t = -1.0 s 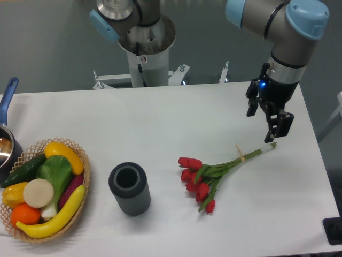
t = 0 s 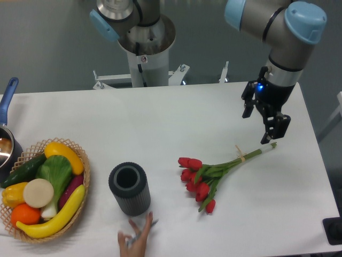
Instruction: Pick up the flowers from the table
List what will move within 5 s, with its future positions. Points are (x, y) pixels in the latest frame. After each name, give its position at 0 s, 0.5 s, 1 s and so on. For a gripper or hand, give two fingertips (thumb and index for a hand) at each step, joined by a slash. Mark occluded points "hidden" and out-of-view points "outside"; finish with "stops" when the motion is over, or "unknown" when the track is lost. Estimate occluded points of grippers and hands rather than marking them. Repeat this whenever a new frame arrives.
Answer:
bunch of red tulips: (215, 175) (215, 175) (215, 175) (215, 175) (215, 175) (215, 175) (215, 175) (215, 175) (214, 175) (210, 178) (204, 181)
dark gray ribbed vase: (130, 189) (119, 169) (117, 164) stops
human hand: (121, 233)/(151, 213) (106, 239)/(125, 215) outside outside outside outside outside outside outside outside outside
gripper: (265, 142)/(248, 118) (255, 147)/(237, 123) (247, 160)/(229, 137) (239, 164)/(218, 143) (238, 174)/(218, 154) (237, 179)/(219, 158) (233, 175)/(216, 154) (230, 174)/(218, 160) (227, 172)/(220, 164) (230, 171)/(226, 166) (227, 173)/(222, 168)

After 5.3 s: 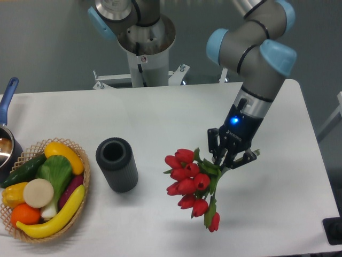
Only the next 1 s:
bunch of red tulips: (200, 183) (195, 170) (199, 157)
gripper: (218, 176)/(212, 171) (213, 171)/(205, 166) (213, 164)/(204, 158)

